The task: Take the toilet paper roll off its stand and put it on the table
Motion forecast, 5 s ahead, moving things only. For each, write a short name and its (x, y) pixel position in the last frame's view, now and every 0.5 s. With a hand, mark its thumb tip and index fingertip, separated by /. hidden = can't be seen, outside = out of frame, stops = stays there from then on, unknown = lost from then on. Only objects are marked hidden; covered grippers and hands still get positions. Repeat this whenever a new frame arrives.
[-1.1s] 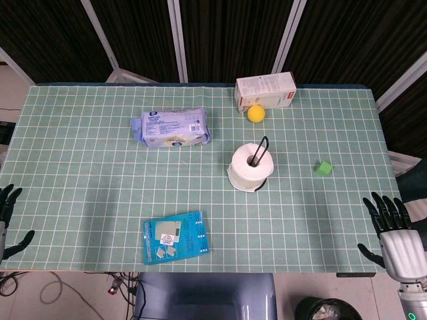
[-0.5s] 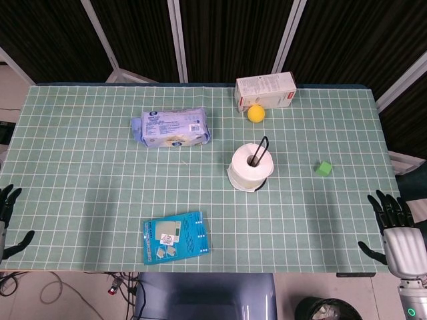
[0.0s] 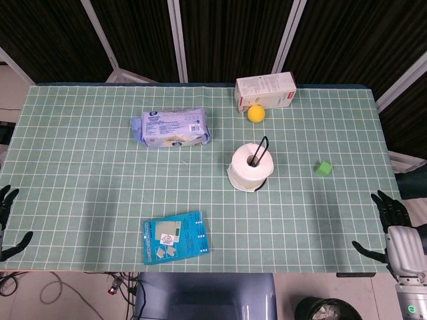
white toilet paper roll: (250, 167) (250, 167) (250, 167) (250, 167) (249, 167) (244, 165) (243, 160) (251, 141) (283, 104) (331, 101) (339, 146)
black wire stand: (251, 169) (251, 169) (251, 169) (251, 169) (250, 168) (244, 166) (240, 164) (239, 162) (241, 159) stops
left robot hand: (31, 233)/(18, 190) (30, 233)/(17, 190) (30, 232)/(16, 190) (28, 232)/(14, 189) (26, 231)/(11, 189) (23, 231)/(7, 188) (22, 231)/(5, 188) (21, 231)/(5, 188) (24, 232)/(7, 189) (25, 232)/(9, 189) (26, 232)/(11, 190)
right robot hand: (353, 242)/(372, 195) (323, 213)/(345, 171) (284, 196)/(303, 158) (261, 191)/(281, 155) (246, 187)/(267, 152) (239, 181)/(262, 149) (238, 175)/(263, 147) (245, 160)/(275, 128) (274, 129)/(315, 93) (318, 126)/(365, 93) (330, 167)/(369, 133)

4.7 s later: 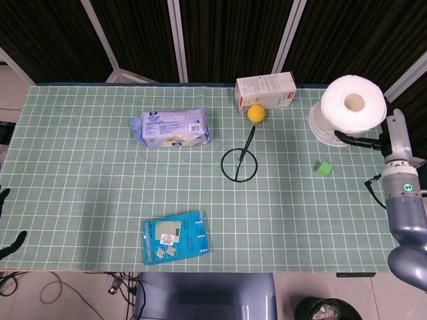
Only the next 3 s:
white toilet paper roll: (348, 110) (333, 170) (288, 200) (263, 204) (261, 205) stops
right robot hand: (335, 133)/(380, 99) (326, 189)/(361, 156) (284, 219)/(310, 186) (260, 222)/(282, 187) (264, 225)/(278, 184) (281, 228)/(289, 180) (339, 229)/(347, 177)

